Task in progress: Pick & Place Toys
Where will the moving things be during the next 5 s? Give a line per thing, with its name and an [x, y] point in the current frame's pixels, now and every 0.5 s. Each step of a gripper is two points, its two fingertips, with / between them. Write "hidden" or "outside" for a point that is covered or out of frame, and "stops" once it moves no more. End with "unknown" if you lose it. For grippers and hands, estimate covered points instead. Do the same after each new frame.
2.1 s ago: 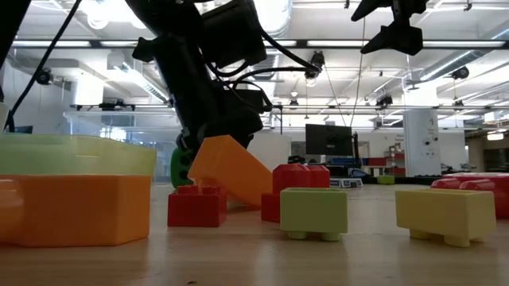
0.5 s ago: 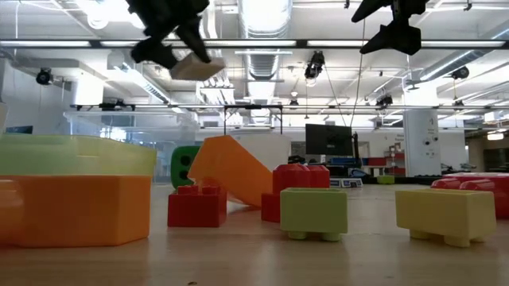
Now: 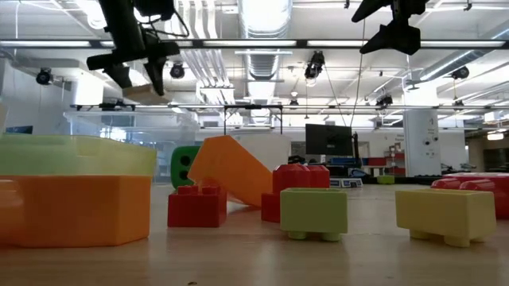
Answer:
wooden block: [148, 95] [142, 104] [142, 119] [141, 134] [141, 147] [142, 149] [138, 149] hidden hidden hidden hidden
robot's left gripper: [134, 97]/[157, 94] [130, 107]/[154, 104] [134, 128]/[158, 126] [134, 138]/[158, 137] [133, 151]/[157, 151] [130, 151]/[154, 152] [124, 156]/[149, 157] [113, 172]/[139, 174] [111, 172]/[141, 174] [104, 168]/[138, 171] [120, 137]/[152, 134]

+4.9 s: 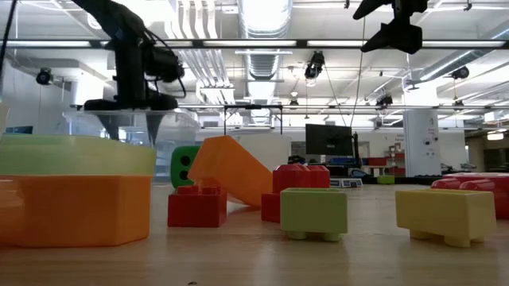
robot's left gripper: [117, 143]/[150, 142] [130, 111]/[153, 98] [133, 90]/[151, 69] [197, 10]/outside [196, 17]/outside [199, 14]/outside [199, 13]/outside [199, 13]/outside [193, 19]/outside [194, 18]/outside [205, 19]/outside
robot's right gripper: [354, 20]/[362, 50] [372, 12]/[373, 47] [423, 46]/[419, 75] outside/[507, 79] outside outside outside outside outside outside [427, 45]/[424, 51]

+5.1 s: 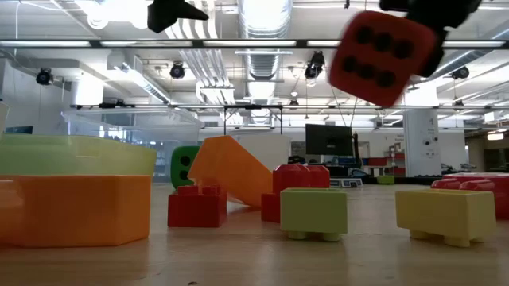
red foam die: [381, 59] [303, 44] [291, 29] [269, 14] [247, 3] [247, 1] [244, 0] [229, 6] [197, 24] [122, 76] [94, 110]
robot's left gripper: [208, 16]/outside outside [239, 17]/outside [250, 9]/outside outside outside outside outside [201, 6]/outside [119, 67]/[116, 60] [103, 93]/[99, 90]
robot's right gripper: [397, 41]/[396, 46] [325, 33]/[325, 37] [314, 21]/[314, 24] [287, 8]/[287, 10] outside outside outside outside/[271, 15] [280, 5]/[292, 52] [288, 17]/[300, 62] [289, 18]/[301, 63]

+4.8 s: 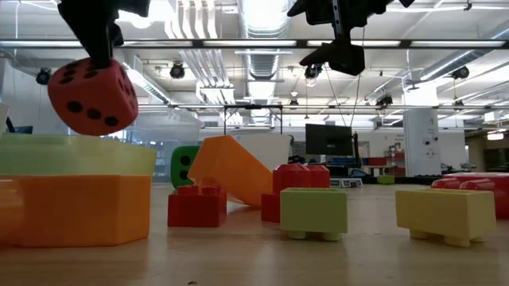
red foam die: [93, 96] [95, 132] [91, 144] [85, 154] [83, 158] [85, 160] [89, 164] stops
robot's left gripper: [110, 77]/[107, 72] [112, 109]/[109, 108] [107, 124]/[105, 125] [99, 135]/[96, 136] [97, 136]/[94, 138] [99, 132]/[90, 131] [109, 115]/[101, 109] [144, 70]/[151, 38] [168, 55]/[178, 14] stops
robot's right gripper: [289, 18]/[301, 63] [289, 18]/[301, 63] [295, 25]/[307, 68] [294, 25]/[307, 68] [294, 24]/[307, 68] [294, 24]/[306, 67] [294, 24]/[306, 67] [388, 59]/[397, 98] [505, 95]/[445, 112] outside/[480, 164] outside/[492, 196]

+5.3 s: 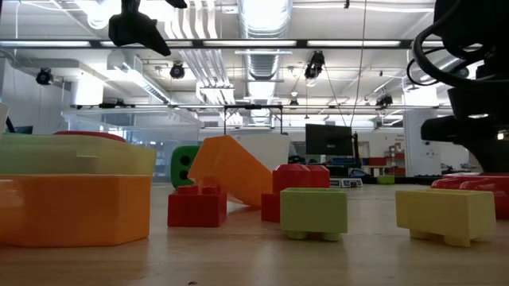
dark yellow toy brick: hidden [498, 183] [388, 52] [301, 13] [271, 2] [270, 2] [267, 0] [263, 2] [227, 2] hidden hidden
robot's left gripper: [169, 54]/[182, 11] [168, 54]/[182, 11] [196, 33]/outside [239, 32]/outside [238, 30]/outside [246, 15]/outside [251, 5]/outside [251, 4]/[252, 2] [216, 18]/[217, 17] outside outside
robot's right gripper: outside outside [389, 65]/[379, 73] [290, 20]/[291, 30] [261, 5]/[261, 15] [260, 2]/[260, 12] [258, 2]/[259, 11] outside/[254, 8] outside outside/[286, 7] outside/[286, 16]

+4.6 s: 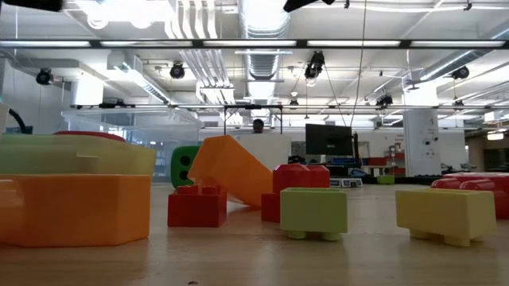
robot's right gripper: outside/[286, 11] outside/[287, 16] outside/[291, 21] [292, 8]/[295, 29] [292, 8]/[295, 29] [292, 8]/[294, 29] [292, 8]/[294, 29] [286, 26]/[296, 43] [316, 95]/[335, 100] [357, 142]/[380, 143] [372, 165]/[396, 165]

